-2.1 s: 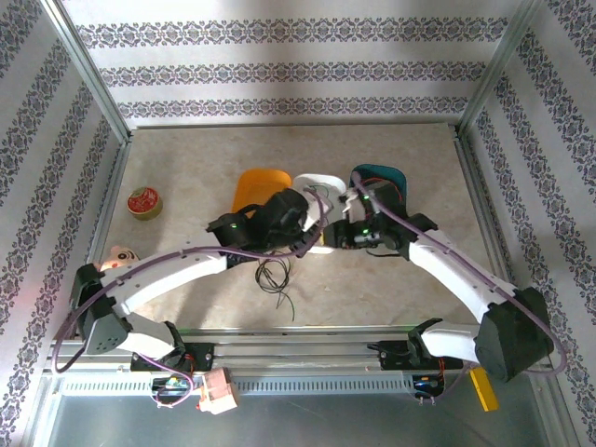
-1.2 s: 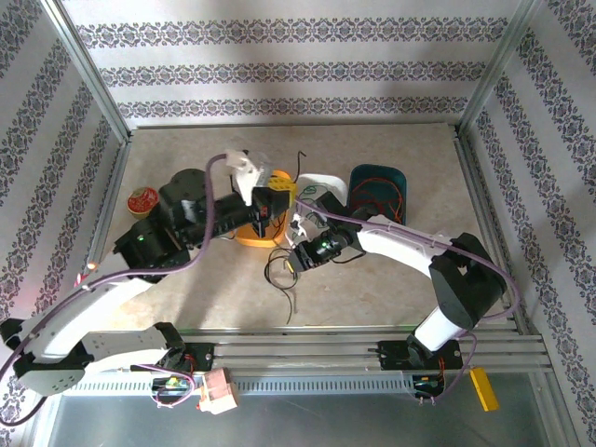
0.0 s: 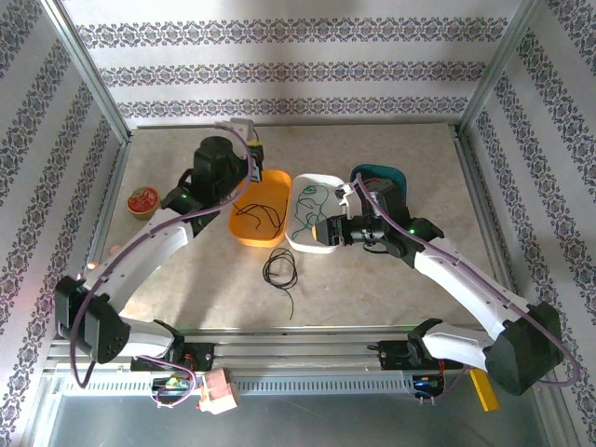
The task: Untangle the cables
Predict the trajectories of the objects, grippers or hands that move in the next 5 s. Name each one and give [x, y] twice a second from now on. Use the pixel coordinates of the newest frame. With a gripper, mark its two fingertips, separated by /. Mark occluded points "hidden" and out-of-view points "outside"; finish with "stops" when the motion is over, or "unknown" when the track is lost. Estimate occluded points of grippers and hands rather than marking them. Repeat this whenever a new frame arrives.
black cable: [279, 269] [279, 269] [279, 269] [279, 269] [279, 269] [281, 268] [284, 265] [287, 262] [290, 263] [290, 261] [290, 257]
robot's left gripper: [259, 145]/[259, 145] [274, 203]/[274, 203] [291, 185]/[291, 185] [253, 181]/[278, 182] [253, 252]/[277, 259] [260, 275]/[275, 278] [274, 269]/[274, 269] [281, 248]/[281, 248] [284, 245]/[284, 245] [287, 245]/[287, 245] [289, 232]/[289, 232]
robot's right gripper: [313, 231]/[324, 228] [316, 231]/[327, 229] [321, 231]/[332, 229] [322, 229]/[333, 228] [322, 228]/[333, 227] [324, 229]/[335, 228] [325, 229]/[336, 228] [325, 228]/[336, 226] [299, 257]/[307, 254] [305, 242]/[316, 240] [305, 247]/[314, 245]

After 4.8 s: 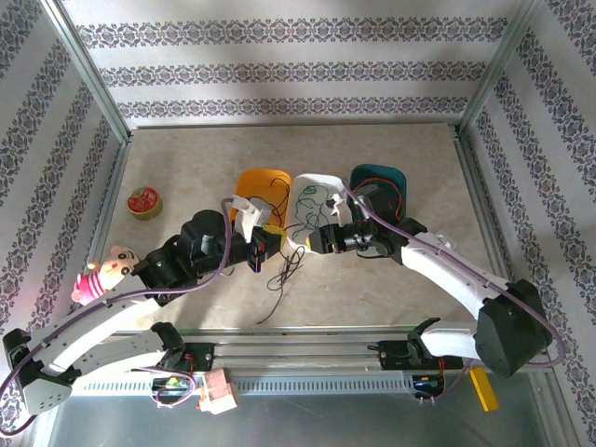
black cable: [290, 255] [292, 259] [288, 259] [294, 282] [294, 283] [295, 283] [315, 269] [330, 255] [318, 232] [287, 197] [279, 229]
robot's left gripper: [286, 235]/[286, 235] [289, 231]/[289, 231] [282, 230]/[282, 230] [280, 264]/[280, 264] [279, 271]/[279, 271] [279, 268]/[279, 268] [268, 252]/[268, 252] [253, 237]/[253, 237] [244, 232]/[247, 233] [243, 239]/[261, 245] [269, 226]/[281, 232]
robot's right gripper: [307, 243]/[317, 242] [301, 255]/[309, 254] [300, 271]/[308, 270] [310, 280]/[321, 278] [313, 289]/[324, 286] [319, 283]/[321, 282] [331, 260]/[331, 260] [373, 252]/[373, 252] [352, 221]/[352, 221] [326, 184]/[326, 184] [303, 215]/[303, 215]

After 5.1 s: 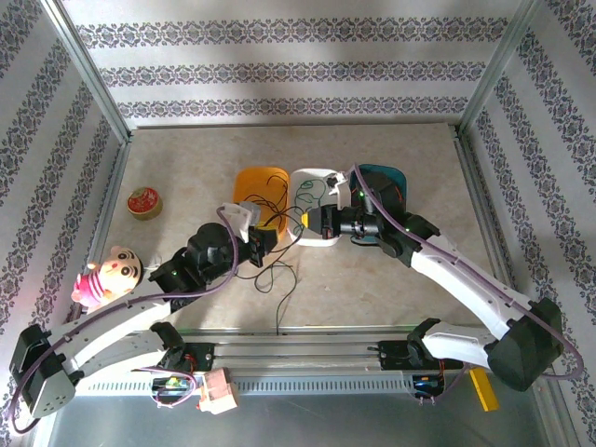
black cable: [276, 237] [276, 234] [275, 233] [277, 224] [279, 216] [257, 159] [260, 199] stops
black cable: [277, 287] [277, 287] [277, 287] [277, 287] [277, 287] [277, 287] [277, 287] [277, 287] [277, 288] [277, 289] [272, 262]
robot's left gripper: [275, 227]/[278, 228] [277, 228]/[278, 228] [279, 231]/[279, 231] [276, 228]/[276, 228] [268, 219]/[269, 219] [245, 159]/[245, 159] [254, 202]/[254, 202] [243, 199]/[268, 197] [264, 276]/[291, 289] [273, 288]/[289, 301] [280, 273]/[280, 273]
robot's right gripper: [303, 218]/[303, 218] [296, 229]/[306, 226] [290, 225]/[299, 221] [317, 213]/[317, 213] [339, 210]/[348, 213] [341, 210]/[351, 214] [342, 216]/[353, 218] [342, 218]/[353, 221] [340, 222]/[351, 225] stops

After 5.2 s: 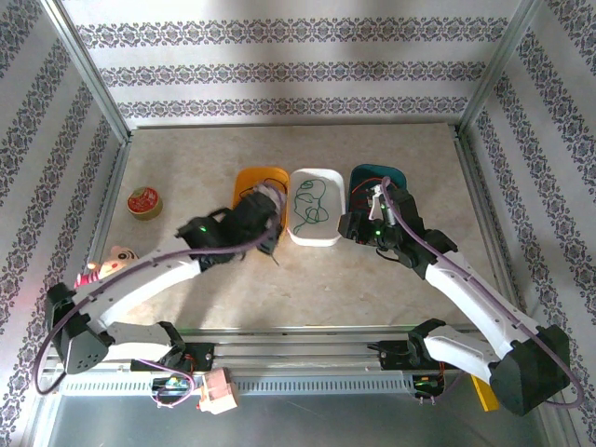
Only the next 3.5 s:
black cable: [267, 234] [265, 206] [265, 200] stops
robot's left gripper: [273, 227]/[274, 227] [249, 190]/[273, 199] [186, 199]/[223, 199] [148, 232]/[182, 227] [170, 213]/[202, 212] [167, 210]/[200, 208] [172, 208]/[204, 207] [172, 208]/[204, 207]
robot's right gripper: [340, 223]/[352, 226] [340, 222]/[352, 225] [381, 211]/[403, 216] [391, 213]/[425, 217] [396, 207]/[429, 211] [389, 205]/[421, 207] stops

